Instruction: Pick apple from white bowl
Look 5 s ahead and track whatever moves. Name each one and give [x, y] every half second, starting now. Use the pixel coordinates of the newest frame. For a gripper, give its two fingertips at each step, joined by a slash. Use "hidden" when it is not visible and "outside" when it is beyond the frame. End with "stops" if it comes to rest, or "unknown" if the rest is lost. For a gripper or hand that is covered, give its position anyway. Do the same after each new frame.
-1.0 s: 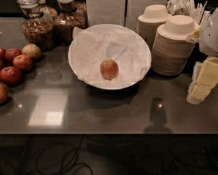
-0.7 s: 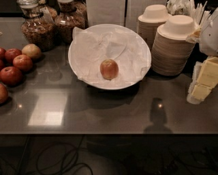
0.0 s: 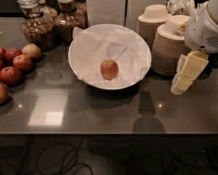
gripper with yellow fingers: [175, 92]/[174, 32] [167, 89]/[168, 32] [145, 82]/[149, 33] [129, 73]/[135, 33] [121, 72]/[126, 37] [115, 73]/[120, 41] [112, 75]/[116, 44] [109, 77]/[112, 48] [108, 78]/[111, 52] [107, 79]/[110, 53] [107, 80]/[109, 55]

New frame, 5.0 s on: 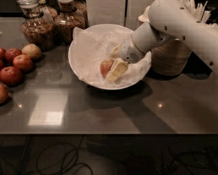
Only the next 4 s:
red-yellow apple: [109, 69] [109, 70] [109, 70] [109, 70] [109, 68] [109, 65] [110, 62] [112, 47] [118, 31]
gripper with yellow fingers: [107, 80]/[109, 55] [106, 77]/[107, 58] [106, 77]/[107, 59] [106, 77]/[107, 59] [106, 75]/[107, 57] [106, 72]/[108, 53] [107, 70]/[109, 49] [110, 55]/[111, 33] [115, 39]/[116, 16]

